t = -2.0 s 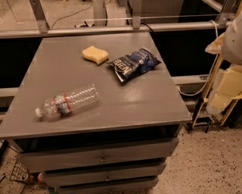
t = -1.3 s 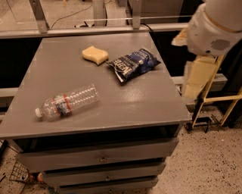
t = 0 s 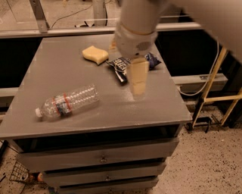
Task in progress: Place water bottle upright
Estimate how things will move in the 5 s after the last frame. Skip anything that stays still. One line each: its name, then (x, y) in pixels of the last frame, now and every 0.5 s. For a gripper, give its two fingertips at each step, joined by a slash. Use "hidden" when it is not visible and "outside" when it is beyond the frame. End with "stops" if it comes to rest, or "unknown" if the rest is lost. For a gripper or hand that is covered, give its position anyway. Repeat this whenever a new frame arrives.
clear plastic water bottle: (68, 102) (68, 102) (68, 102) (68, 102) (68, 102) (69, 102) (71, 102) (71, 95) (71, 87) (71, 79) (72, 74)
robot gripper with yellow fingers: (138, 99)/(112, 50) (110, 101)/(77, 61) (91, 101)/(57, 67) (81, 109)/(53, 75) (75, 122)/(52, 86) (71, 119)/(56, 92) (67, 116)/(60, 99) (68, 108)/(61, 90) (68, 99)/(60, 80) (68, 89)/(60, 70) (66, 84)/(60, 63)

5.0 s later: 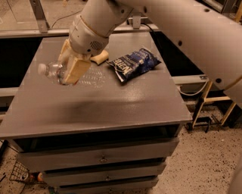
clear plastic water bottle: (72, 74) (75, 70) (78, 68) (84, 70) (89, 72) stops
robot gripper with yellow fingers: (66, 84)/(60, 63) (67, 76)/(67, 56) (71, 71)/(77, 52) (77, 71)/(84, 52) (83, 72)/(89, 52) (84, 72)/(90, 52) (84, 72)/(90, 52) (82, 75)/(88, 51) (81, 78)/(87, 49) (86, 89)/(90, 48) (98, 88)/(104, 50)

